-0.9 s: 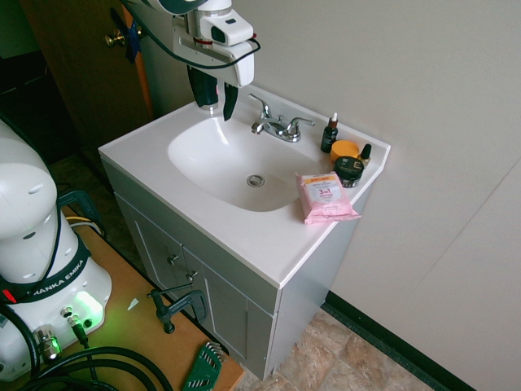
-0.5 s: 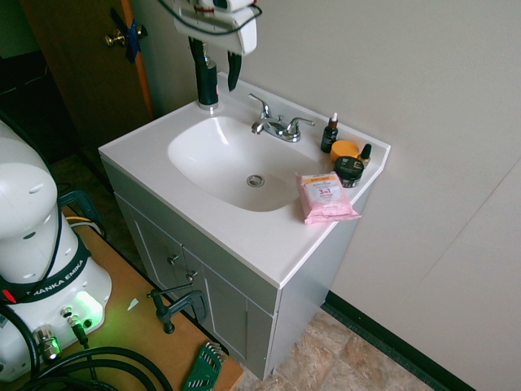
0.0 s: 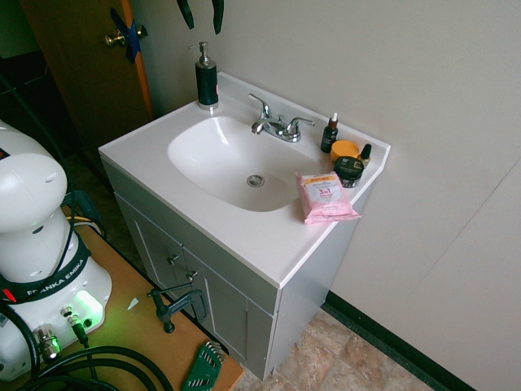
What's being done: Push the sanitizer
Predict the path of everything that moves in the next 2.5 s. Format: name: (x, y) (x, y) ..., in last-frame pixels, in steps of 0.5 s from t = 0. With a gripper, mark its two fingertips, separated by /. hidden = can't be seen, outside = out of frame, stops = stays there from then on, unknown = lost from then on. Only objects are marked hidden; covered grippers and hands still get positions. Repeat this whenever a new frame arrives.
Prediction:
gripper: (222, 31)/(198, 26) (214, 16)/(194, 13) (213, 28)/(203, 26) (207, 39)/(207, 39) (207, 40)/(207, 40) (206, 45)/(206, 45)

